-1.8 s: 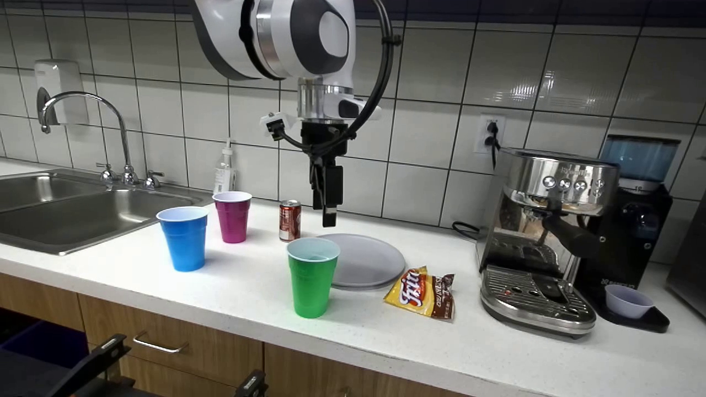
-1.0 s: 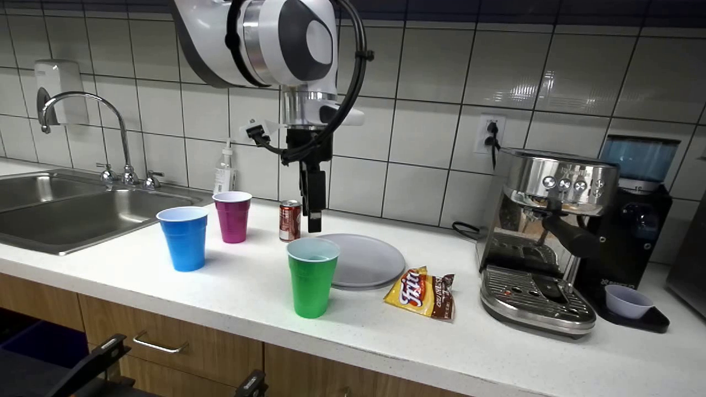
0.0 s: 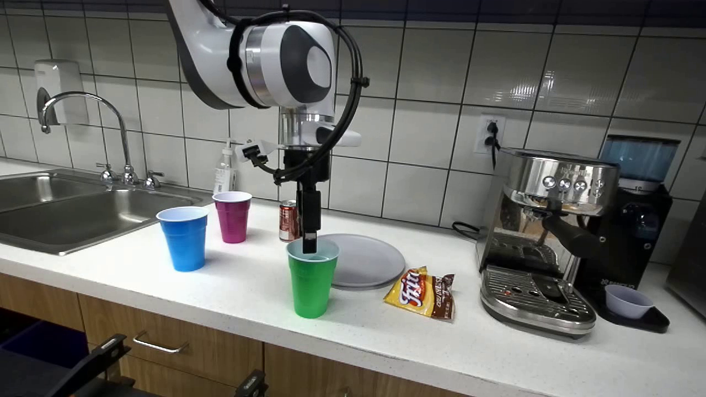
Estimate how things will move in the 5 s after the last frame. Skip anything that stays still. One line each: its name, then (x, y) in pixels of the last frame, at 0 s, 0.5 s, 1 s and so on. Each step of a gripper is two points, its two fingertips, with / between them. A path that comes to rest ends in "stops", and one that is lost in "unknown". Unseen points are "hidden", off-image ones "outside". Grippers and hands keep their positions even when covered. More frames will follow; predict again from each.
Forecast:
green plastic cup: (312, 277) (312, 277) (309, 277) (311, 270) (317, 249) (321, 233) (325, 221) (330, 212) (332, 212) stops
gripper: (311, 253)/(303, 237) (308, 258)/(304, 249) (307, 254)/(306, 254) (309, 247)/(309, 246) (314, 229)/(313, 228) (318, 213)/(318, 212) (322, 201)/(322, 201) (329, 196)/(328, 195) (331, 198)/(331, 197) stops

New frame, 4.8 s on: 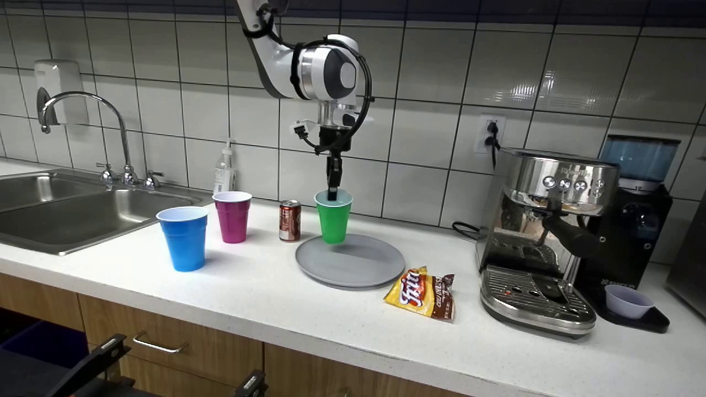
gripper: (332, 201)/(332, 201) (334, 205)/(334, 204) (335, 209)/(335, 209) (338, 211)/(336, 206) (339, 204)/(335, 195) (339, 191)/(334, 182) (327, 186)/(318, 178) (309, 186)/(295, 177) (292, 190)/(274, 182) (274, 194)/(254, 186) (262, 193)/(241, 184)

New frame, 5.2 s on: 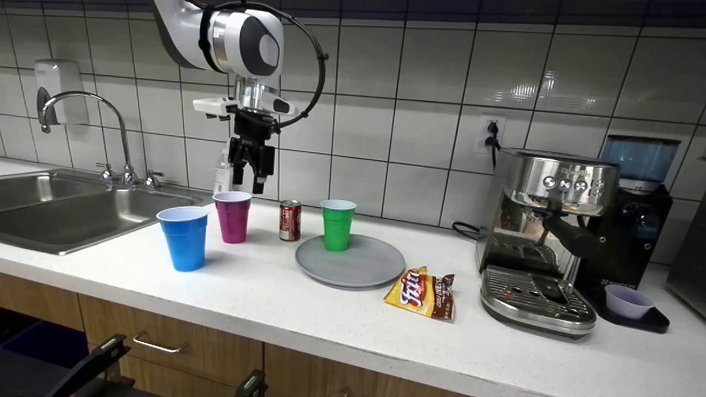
purple plastic cup: (233, 216) (233, 216) (233, 216) (233, 216) (233, 217) (235, 219) (239, 219) (248, 216) (262, 214) (278, 212) (299, 216)
gripper: (258, 194)/(237, 185) (252, 201)/(231, 192) (252, 207)/(231, 198) (251, 212)/(235, 205) (244, 212)/(241, 210) (243, 208)/(242, 208) (247, 204)/(246, 204) (252, 202)/(251, 202) (263, 197)/(262, 196) (287, 197)/(285, 196) (308, 200)/(307, 199)

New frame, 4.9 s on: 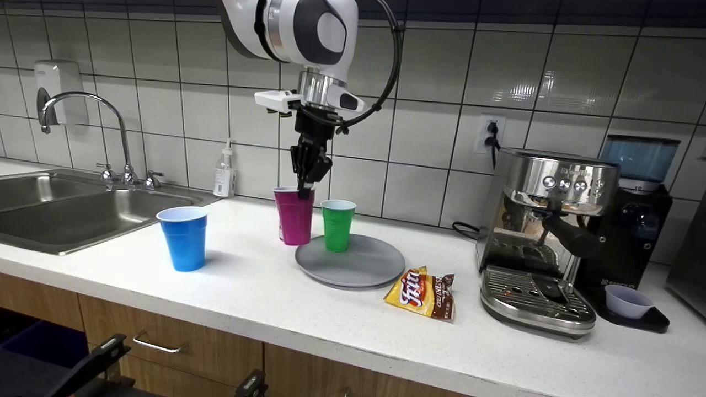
purple plastic cup: (295, 215) (312, 217) (336, 223) (358, 228) (375, 233) (380, 236) stops
gripper: (303, 200)/(302, 199) (321, 202)/(320, 201) (345, 207)/(344, 206) (368, 214)/(366, 213) (385, 219)/(383, 219) (388, 224)/(387, 223) (391, 224)/(387, 222) (401, 226)/(385, 216) (407, 216)/(384, 203) (385, 212)/(362, 198) (346, 209)/(323, 196)

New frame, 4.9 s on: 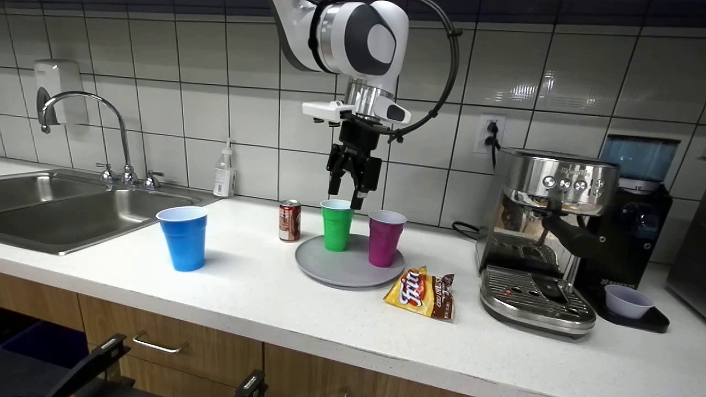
gripper: (356, 210)/(333, 197) (323, 207)/(297, 193) (293, 206)/(266, 193) (262, 207)/(233, 194) (236, 209)/(206, 197) (221, 211)/(193, 199) (214, 219)/(187, 208) (206, 226)/(180, 215) (202, 228)/(177, 218) (203, 232)/(180, 223) (198, 234)/(189, 230)

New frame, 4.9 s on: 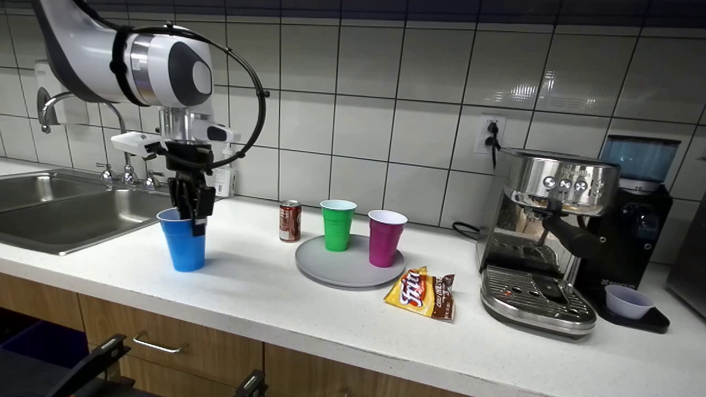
blue plastic cup: (184, 238) (186, 238) (194, 229) (207, 221) (233, 214) (259, 208) (278, 211) (296, 215) (314, 219) (328, 227) (336, 234)
gripper: (199, 235)/(186, 229) (196, 232)/(195, 231) (199, 228)/(199, 228) (213, 213)/(212, 213) (239, 202)/(238, 201) (264, 202)/(264, 202) (281, 205)/(280, 204) (298, 210)/(298, 210) (315, 216)/(315, 215) (329, 225)/(329, 225) (338, 233)/(338, 233)

